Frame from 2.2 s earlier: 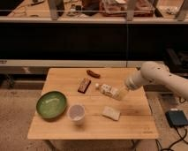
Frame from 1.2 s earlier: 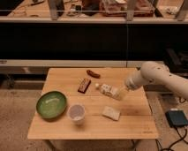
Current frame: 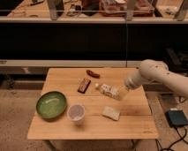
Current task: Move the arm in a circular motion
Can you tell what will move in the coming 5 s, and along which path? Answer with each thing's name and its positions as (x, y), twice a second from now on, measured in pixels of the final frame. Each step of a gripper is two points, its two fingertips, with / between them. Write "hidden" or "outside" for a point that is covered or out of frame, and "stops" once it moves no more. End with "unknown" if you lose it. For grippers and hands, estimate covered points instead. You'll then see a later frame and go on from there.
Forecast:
robot's right gripper: (123, 81)/(116, 96) (114, 70)/(112, 88) (115, 69)/(113, 88) (107, 74)/(107, 92) (106, 77)/(107, 95) (103, 77)/(105, 96) (89, 78)/(94, 96) (83, 67)/(88, 84) (100, 62)/(102, 78) (119, 69)/(121, 85) (123, 84)/(127, 103)

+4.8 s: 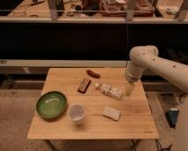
robot's right gripper: (124, 78)/(127, 95) (115, 91)/(121, 112) (87, 89)/(95, 109) (77, 76)/(85, 93) (79, 59)/(85, 76) (100, 59)/(102, 75) (116, 66)/(117, 82) (121, 76)/(124, 94) (111, 87)/(116, 107) (83, 89)/(93, 109) (68, 78)/(78, 96)

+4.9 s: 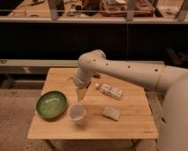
robot's right gripper: (69, 80)/(79, 98) (70, 67)/(79, 83) (94, 58)/(97, 74) (118, 63)/(118, 79) (125, 71)/(126, 89) (117, 85)/(121, 105) (87, 92)/(96, 113) (68, 82)/(79, 99) (76, 66)/(83, 82) (98, 59)/(101, 74) (121, 69)/(122, 84)

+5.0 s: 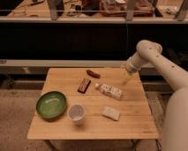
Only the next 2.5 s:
robot's right gripper: (121, 69)/(122, 84) (123, 84)/(128, 103) (101, 93)/(109, 114) (76, 90)/(85, 109) (74, 87)/(83, 105) (87, 68)/(93, 85)

